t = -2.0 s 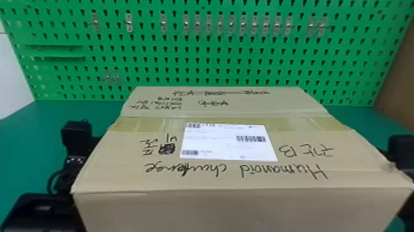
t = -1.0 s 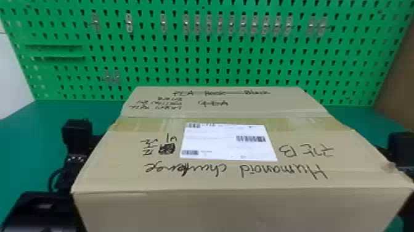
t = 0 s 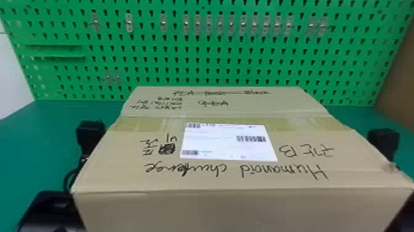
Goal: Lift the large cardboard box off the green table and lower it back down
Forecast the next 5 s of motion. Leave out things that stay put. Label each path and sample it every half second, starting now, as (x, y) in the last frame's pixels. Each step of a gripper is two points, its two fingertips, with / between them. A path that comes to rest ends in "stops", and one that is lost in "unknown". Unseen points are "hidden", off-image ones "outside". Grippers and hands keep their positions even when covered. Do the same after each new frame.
left gripper: (125, 128)/(146, 130) (129, 129)/(147, 131) (132, 131)/(148, 132) (136, 132)/(150, 133) (138, 132)/(152, 133) (139, 132)/(153, 133) (140, 132)/(153, 133) (141, 132)/(154, 133) (142, 132)/(155, 133) (142, 130)/(155, 132) (142, 125)/(155, 126)
right gripper: (340, 135)/(318, 136) (333, 136)/(314, 137) (326, 136)/(310, 138) (320, 137)/(306, 138) (316, 137)/(303, 138) (313, 136)/(300, 137) (311, 136)/(298, 137) (310, 135)/(297, 137) (307, 135)/(294, 137) (307, 134)/(294, 136) (308, 128)/(295, 130)

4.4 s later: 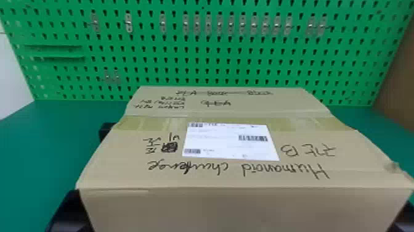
large cardboard box: (239, 165) (240, 161) (241, 157) (241, 152) (241, 146) (242, 142) (242, 140) (242, 140) (243, 144) (243, 150) (244, 155)
left gripper: (142, 132)/(155, 133) (142, 126)/(155, 127) (142, 121)/(155, 122) (142, 114)/(154, 115) (140, 106)/(153, 108) (139, 100)/(152, 101) (138, 97)/(151, 98) (139, 97)/(152, 98) (140, 101)/(153, 102) (141, 108)/(154, 109) (142, 114)/(155, 115)
right gripper: (307, 135)/(294, 137) (308, 129)/(295, 131) (308, 123)/(295, 125) (309, 116)/(296, 118) (309, 108)/(296, 110) (309, 103)/(297, 104) (310, 100)/(297, 101) (310, 100)/(298, 101) (310, 105)/(297, 106) (310, 112)/(297, 113) (310, 117)/(297, 118)

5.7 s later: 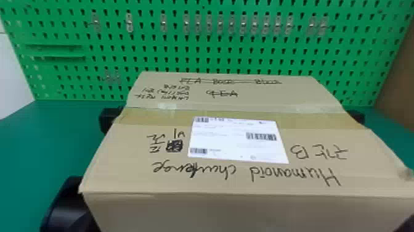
left gripper: (142, 120)/(155, 121) (142, 122)/(155, 124) (141, 125)/(154, 127) (141, 128)/(154, 129) (141, 129)/(154, 131) (140, 130)/(153, 132) (136, 130)/(151, 131) (127, 127)/(147, 129) (119, 126)/(142, 128) (111, 125)/(138, 127) (108, 122)/(136, 125)
right gripper: (312, 124)/(299, 125) (312, 128)/(299, 130) (312, 132)/(299, 133) (312, 133)/(299, 135) (312, 135)/(299, 136) (313, 137)/(300, 138) (319, 138)/(304, 139) (333, 139)/(314, 140) (347, 139)/(324, 140) (361, 139)/(334, 141) (367, 138)/(338, 140)

